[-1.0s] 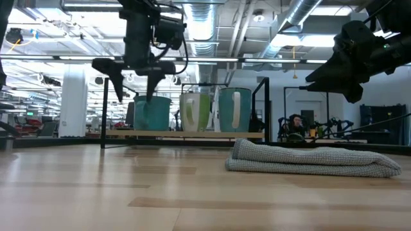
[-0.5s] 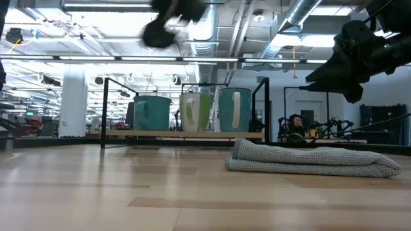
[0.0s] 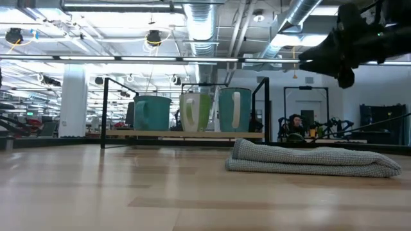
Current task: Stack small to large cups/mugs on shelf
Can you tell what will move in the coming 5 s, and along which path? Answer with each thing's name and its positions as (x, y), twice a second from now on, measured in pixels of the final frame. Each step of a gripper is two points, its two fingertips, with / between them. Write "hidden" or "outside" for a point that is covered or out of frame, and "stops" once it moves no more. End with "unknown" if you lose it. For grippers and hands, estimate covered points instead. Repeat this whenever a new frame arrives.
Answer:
robot's left gripper: (210, 0)/outside outside (137, 26)/(135, 7) (123, 43)/(122, 26) (114, 47)/(118, 35) (115, 58)/(120, 47) (107, 54)/(114, 42) (106, 59)/(112, 48) (108, 72)/(114, 60) (107, 78)/(114, 68) (107, 78)/(114, 70)
robot's right gripper: (299, 57)/(300, 67) (298, 54)/(301, 64) (299, 55)/(301, 65) (300, 51)/(301, 59) (309, 43)/(311, 49) (317, 41)/(318, 47) (318, 43)/(318, 50) (316, 41)/(317, 47) (314, 51)/(315, 58) (313, 68)/(314, 75) (313, 69)/(314, 75)

